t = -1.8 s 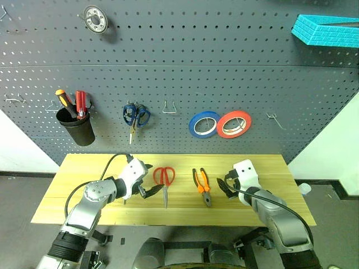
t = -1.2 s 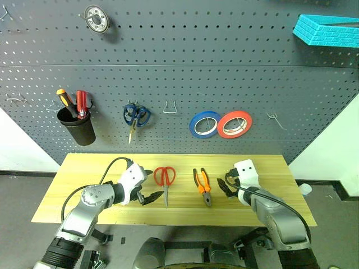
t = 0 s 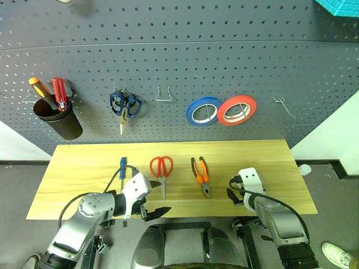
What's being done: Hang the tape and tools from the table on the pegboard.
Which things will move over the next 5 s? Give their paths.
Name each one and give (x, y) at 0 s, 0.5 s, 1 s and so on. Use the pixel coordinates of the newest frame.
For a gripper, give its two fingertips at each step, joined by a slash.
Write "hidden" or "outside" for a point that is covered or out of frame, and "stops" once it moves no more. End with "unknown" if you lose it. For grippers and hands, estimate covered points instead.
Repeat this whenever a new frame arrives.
white tape roll: hidden hidden hidden hidden (298, 168) (304, 141) (296, 120) (286, 118) (280, 119) (275, 120) (270, 120)
orange and black pliers: (201, 177) (201, 174) (201, 174) (201, 174) (201, 180) (198, 182) stops
red-handled scissors: (162, 174) (162, 172) (162, 172) (162, 172) (162, 178) (160, 182) stops
left gripper: (162, 183)/(172, 207) (165, 171)/(177, 195) (165, 171)/(177, 196) (168, 166)/(180, 189) (176, 152)/(188, 176) (180, 142)/(193, 166) (180, 139)/(193, 163) (178, 140)/(191, 163) (176, 139)/(190, 162) stops
right gripper: (227, 188)/(254, 183) (228, 186)/(255, 181) (238, 183)/(248, 181) (245, 180)/(248, 179) (279, 178)/(283, 177) (297, 151)/(301, 151) (290, 130)/(294, 130) (280, 128)/(285, 128) (275, 128)/(280, 128) (269, 128)/(275, 128) (255, 125)/(273, 124)

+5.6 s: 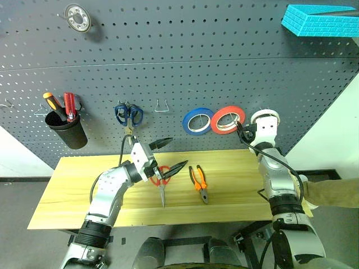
white tape roll: (265, 120) (266, 121) (271, 119) (279, 112) (276, 105) (274, 102) (274, 101) (278, 98) (280, 95) (283, 94) (284, 93)
orange and black pliers: (199, 184) (200, 184) (201, 182) (200, 178) (197, 173) (196, 172) (196, 171) (196, 169) (196, 168) stops
red-handled scissors: (161, 183) (162, 182) (162, 180) (161, 175) (157, 172) (156, 171) (156, 170) (155, 168) stops
left gripper: (173, 138)/(188, 160) (164, 150)/(177, 172) (153, 178)/(166, 198) (149, 187)/(164, 208) (149, 190)/(164, 211) (150, 194)/(166, 215) (150, 198)/(167, 220) (151, 202)/(168, 225) (153, 205)/(170, 229) stops
right gripper: (238, 121)/(269, 118) (239, 141)/(266, 136) (205, 166)/(230, 157) (191, 171)/(214, 164) (190, 173)/(211, 167) (189, 173)/(209, 167) (188, 173)/(208, 167) (188, 173)/(206, 167) (187, 172)/(205, 166) (187, 171)/(202, 166) (188, 169)/(199, 165)

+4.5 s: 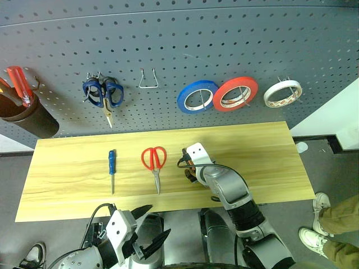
white tape roll: (283, 94) (284, 93) (284, 94) (285, 101) (280, 110) (275, 120) (273, 121) (276, 120) (279, 116) stops
orange and black pliers: (195, 167) (194, 166) (190, 162) (185, 152) (173, 118) (161, 84) (148, 77) (146, 71) (148, 68) (153, 54) (155, 59)
red-handled scissors: (155, 166) (155, 165) (156, 166) (159, 167) (161, 173) (164, 178) (164, 179) (164, 178) (164, 175) stops
left gripper: (153, 205)/(171, 229) (153, 206)/(171, 229) (150, 193)/(169, 215) (143, 171)/(163, 188) (139, 161)/(160, 178) (134, 150)/(158, 167) (134, 150)/(159, 168) (133, 152)/(159, 169) (132, 154)/(159, 172) (134, 155)/(160, 174) (135, 155)/(161, 175)
right gripper: (187, 171)/(202, 166) (188, 169)/(199, 165) (185, 166)/(195, 161) (178, 158)/(190, 150) (164, 125)/(181, 115) (150, 92)/(171, 80) (139, 83)/(159, 72) (137, 77)/(157, 67) (138, 74)/(158, 66) (140, 60)/(163, 52) (143, 64)/(165, 57)

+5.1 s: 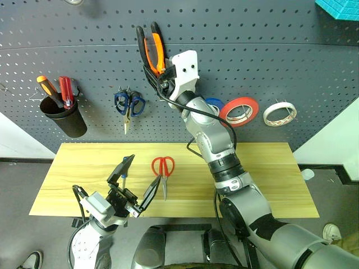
white tape roll: (280, 114) (282, 113) (283, 112) (284, 111) (283, 109) (283, 109) (281, 108) (281, 106) (281, 106) (275, 114) (275, 121)
orange and black pliers: (155, 61) (156, 62) (159, 60) (163, 62) (164, 62) (165, 62) (162, 61) (158, 66) (162, 81) (164, 87) (169, 93)
left gripper: (135, 155)/(161, 175) (135, 156)/(162, 175) (135, 156)/(162, 177) (135, 155)/(162, 176) (134, 155)/(161, 178) (134, 154)/(160, 178) (134, 153)/(160, 178) (135, 153)/(161, 177) (136, 150)/(161, 174) (146, 134)/(169, 156) (141, 136)/(164, 151)
right gripper: (144, 66)/(165, 59) (145, 68)/(167, 61) (147, 64)/(169, 58) (149, 65)/(172, 60) (151, 65)/(174, 60) (152, 65)/(175, 61) (149, 63)/(173, 59) (142, 62)/(168, 56) (136, 62)/(166, 50) (158, 73)/(188, 62) (187, 106)/(212, 88)

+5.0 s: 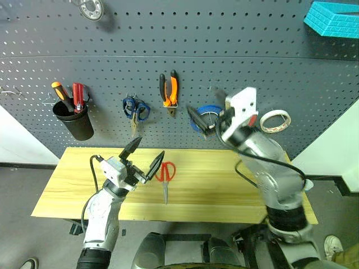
white tape roll: (275, 121) (271, 122) (273, 121) (275, 120) (277, 117) (278, 116) (279, 116) (279, 116) (279, 115) (275, 113) (277, 113)
orange and black pliers: (169, 93) (168, 95) (168, 94) (169, 92) (168, 88) (168, 87) (168, 87) (168, 87) (167, 87) (163, 86) (162, 85)
left gripper: (141, 136)/(164, 151) (140, 159)/(161, 169) (135, 169)/(160, 178) (135, 175)/(163, 182) (140, 177)/(168, 180) (143, 177)/(169, 179) (146, 177)/(170, 179) (150, 178)/(171, 180) (154, 179)/(169, 180) (160, 179)/(164, 179) (162, 183)/(166, 184)
right gripper: (187, 106)/(212, 88) (183, 171)/(197, 150) (179, 187)/(190, 164) (177, 187)/(189, 163) (178, 188)/(188, 164) (176, 187)/(188, 163) (174, 185)/(187, 161) (172, 182)/(185, 158) (173, 185)/(186, 160) stops

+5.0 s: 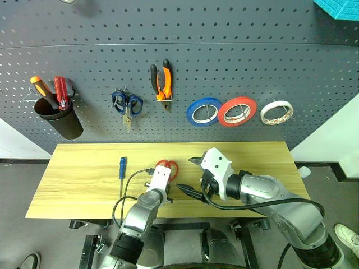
white tape roll: (277, 113) (279, 113) (285, 115) (288, 117) (292, 121) (293, 124) (291, 125) stops
orange and black pliers: (162, 85) (163, 84) (169, 84) (174, 85) (181, 87) (184, 88) (183, 90) stops
red-handled scissors: (165, 178) (168, 164) (162, 151) (149, 135) (141, 128) (137, 122) (142, 119) (146, 120) (147, 119) (147, 118) (146, 116)
left gripper: (162, 183)/(166, 184) (165, 170)/(169, 171) (158, 156)/(163, 157) (144, 141)/(151, 142) (136, 134)/(144, 135) (133, 128)/(140, 130) (138, 126)/(145, 128) (142, 127)/(148, 128) (143, 125)/(150, 127) (139, 129)/(154, 135) (133, 133)/(155, 142)
right gripper: (176, 184)/(188, 160) (178, 182)/(190, 158) (176, 179)/(188, 155) (185, 177)/(197, 152) stops

